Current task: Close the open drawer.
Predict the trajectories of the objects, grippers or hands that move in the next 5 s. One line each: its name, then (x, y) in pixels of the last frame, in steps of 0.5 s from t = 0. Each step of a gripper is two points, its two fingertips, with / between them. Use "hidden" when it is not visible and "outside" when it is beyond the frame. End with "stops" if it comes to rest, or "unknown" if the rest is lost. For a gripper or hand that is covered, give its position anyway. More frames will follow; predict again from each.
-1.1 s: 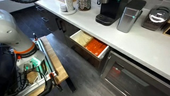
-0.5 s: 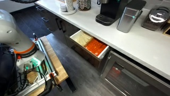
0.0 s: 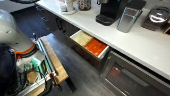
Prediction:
gripper: outside (68, 13)/(63, 6) (71, 24)/(67, 15) (71, 24)/(67, 15) (72, 26)/(68, 18) (77, 39)/(74, 30) (80, 43)/(79, 34) (81, 43)/(80, 34) (82, 47)/(81, 38) (82, 52)/(82, 43) (83, 52)/(84, 43)

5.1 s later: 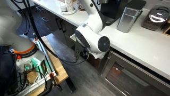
dark-fronted drawer with white interior: (90, 46) (92, 44) (94, 42) (95, 41) (96, 40) (97, 40) (98, 39) stops
gripper: (83, 52)/(84, 43) (85, 50)/(87, 41) (88, 46)/(91, 38) (90, 44)/(94, 36) (91, 42)/(96, 34) (91, 40)/(96, 33) (92, 40)/(97, 33) (92, 39)/(97, 32) (92, 39)/(98, 32) (92, 43)/(95, 34) (92, 42)/(92, 32)

